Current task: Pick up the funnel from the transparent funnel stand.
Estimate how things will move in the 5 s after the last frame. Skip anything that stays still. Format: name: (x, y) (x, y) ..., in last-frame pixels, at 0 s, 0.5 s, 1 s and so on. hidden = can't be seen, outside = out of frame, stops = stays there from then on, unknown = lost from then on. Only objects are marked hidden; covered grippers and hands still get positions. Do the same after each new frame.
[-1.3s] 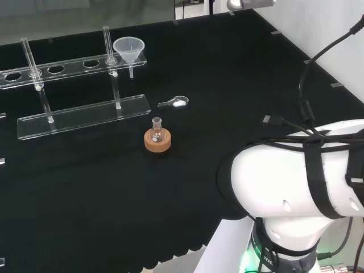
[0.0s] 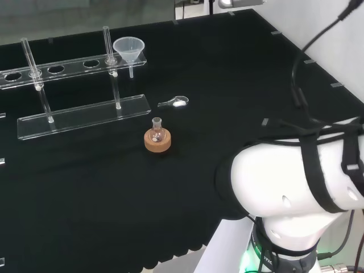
robot's hand: outside outside outside outside (133, 16) (125, 29) (119, 37) (122, 38) (123, 42) (124, 47) (124, 49)

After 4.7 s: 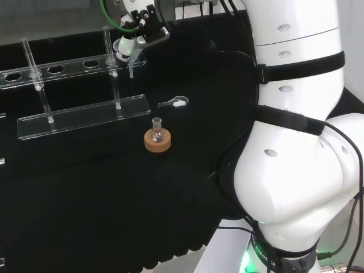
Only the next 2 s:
translucent plastic funnel: (129, 51) (129, 52) (129, 49) (126, 32) (125, 22)
robot's hand: (124, 48) (126, 49) (133, 48) (129, 28) (132, 14)

